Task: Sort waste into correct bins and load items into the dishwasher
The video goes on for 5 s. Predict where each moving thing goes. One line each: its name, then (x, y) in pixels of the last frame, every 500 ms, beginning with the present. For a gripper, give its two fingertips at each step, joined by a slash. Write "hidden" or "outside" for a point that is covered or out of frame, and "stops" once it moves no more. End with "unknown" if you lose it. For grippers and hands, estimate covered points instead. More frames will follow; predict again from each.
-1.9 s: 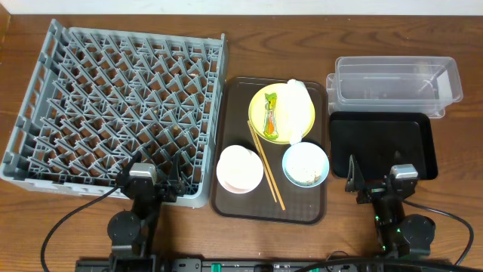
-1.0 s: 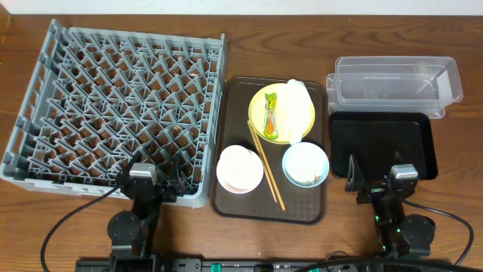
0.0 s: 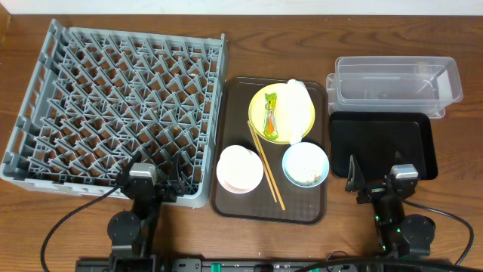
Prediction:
white paper napkin: (299, 110) (299, 110) (299, 110) (299, 110) (299, 110) (302, 104) (325, 75) (391, 64) (383, 76) (377, 85) (377, 85)
green and orange snack wrapper: (270, 116) (270, 116) (270, 116) (270, 116) (270, 116) (270, 116) (270, 116) (270, 116) (270, 116) (275, 112) (297, 94)
robot's right gripper: (352, 156)/(393, 153) (358, 149)/(400, 147) (359, 119)/(401, 119) (332, 100)/(369, 93) (291, 104)/(320, 97) (285, 121)/(302, 119) (311, 94)/(311, 94) (373, 51)/(389, 67) (290, 82)/(313, 82) (262, 113)/(282, 111) (287, 100)/(287, 100)

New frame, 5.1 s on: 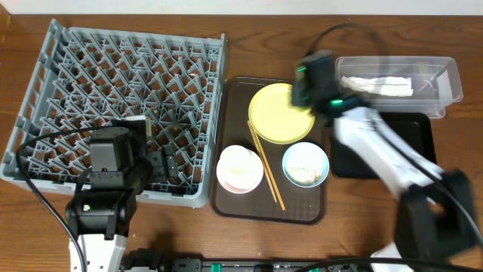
green and orange snack wrapper: (302, 91) hidden hidden (370, 97) stops
light blue bowl: (306, 164) (306, 164) (306, 164) (306, 164) (308, 161) (317, 144) (337, 134) (359, 132) (381, 133) (388, 134) (370, 131)
rice and food scraps: (305, 165) (305, 165) (305, 165) (305, 165) (305, 165) hidden (347, 141) (355, 145) (365, 149) (374, 151) (380, 151)
robot's right gripper: (307, 84)/(307, 84) (362, 50)/(382, 62) (296, 135)/(318, 131) (277, 173)/(291, 167) (281, 176)/(283, 175) (286, 154)/(286, 154) (326, 126)/(326, 126) (347, 127)/(347, 127) (376, 123)/(376, 123) (409, 123)/(409, 123) (375, 124)/(375, 124)

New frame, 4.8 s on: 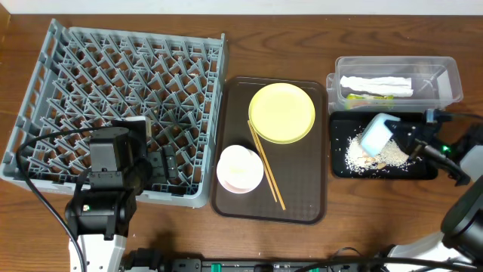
light blue bowl: (379, 134) (349, 122) (294, 91) hidden hidden (283, 112) stops
white cup: (240, 165) (240, 165) (240, 165) (240, 165) (241, 166) (244, 166) (264, 102) (245, 95) (234, 107) (230, 110) (230, 110)
robot's left gripper: (135, 151)/(172, 151) (135, 151)/(172, 151) (135, 151)/(172, 151) (135, 151)/(172, 151) (135, 151)/(172, 151) (135, 151)/(172, 151) (163, 125)/(196, 131) (211, 92)/(226, 111) (220, 98)/(228, 124) (230, 102)/(236, 127) (231, 101)/(235, 125)
robot's right gripper: (387, 122)/(387, 122) (341, 119)/(341, 119) (278, 106)/(278, 106) (265, 130)/(271, 126) (245, 146)/(254, 138) (249, 159)/(249, 159) (284, 88)/(284, 88) (249, 93)/(249, 93) (239, 103)/(239, 103) stops

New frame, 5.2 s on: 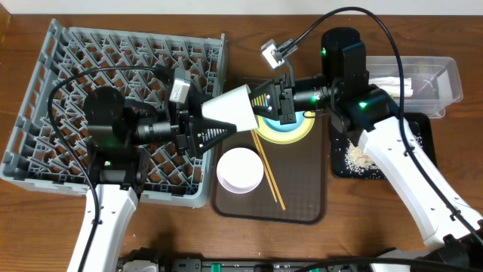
white cup: (230, 110) (221, 103) (199, 96) (154, 122) (142, 148) (143, 153) stops
robot's left gripper: (230, 101)/(235, 124) (218, 95)/(224, 118) (189, 101)/(204, 107) (131, 139)/(157, 133) (125, 157)/(151, 149) (122, 155)/(157, 146) (164, 135)/(201, 137) (246, 155)/(272, 172) (255, 172)/(264, 178) (259, 173)/(260, 174) (252, 129)/(253, 130)
robot's right gripper: (237, 105)/(237, 105) (238, 105)/(239, 102) (274, 95)/(279, 94) (310, 110)/(320, 109) (322, 107)/(333, 106) (321, 112)/(336, 110) (344, 104)/(368, 107) (345, 107)/(369, 110) stops

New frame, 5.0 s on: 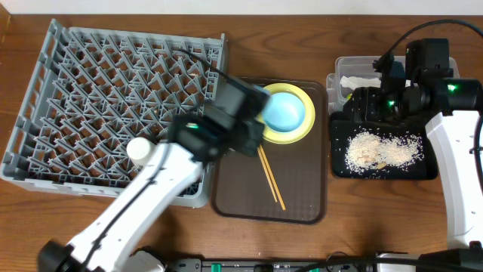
pale pink bowl: hidden (189, 101) (174, 105) (168, 117) (171, 122) stops
robot's left gripper: (252, 129)/(253, 130) (198, 99)/(199, 99) (172, 94)/(172, 93) (134, 106)/(143, 94) (145, 91)/(173, 90) (228, 66)/(262, 80) (291, 109)/(313, 132) (281, 122)/(294, 137) (284, 129)/(288, 133) (284, 131)/(286, 133) (282, 125)/(283, 126)
robot's right gripper: (345, 108)/(369, 112) (345, 109)/(369, 113) (345, 109)/(369, 113) (345, 110)/(369, 113) (350, 110)/(377, 114) (382, 116)/(415, 127) (388, 118)/(423, 131) stops

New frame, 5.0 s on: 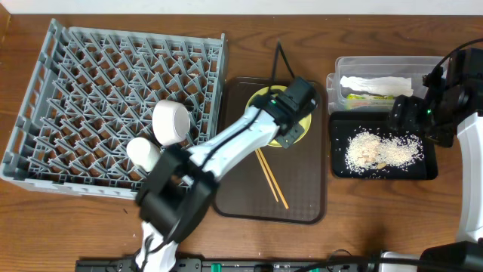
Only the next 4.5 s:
light blue bowl: hidden (227, 65) (192, 55) (182, 68) (174, 79) stops
robot's left gripper: (282, 125)/(283, 126) (233, 62)/(234, 62) (194, 45)/(194, 45) (169, 54)/(172, 50) (134, 77)/(144, 62) (141, 94)/(171, 84) (201, 136)/(236, 133) (227, 158)/(260, 157) (229, 157)/(261, 157) (232, 159)/(264, 159)

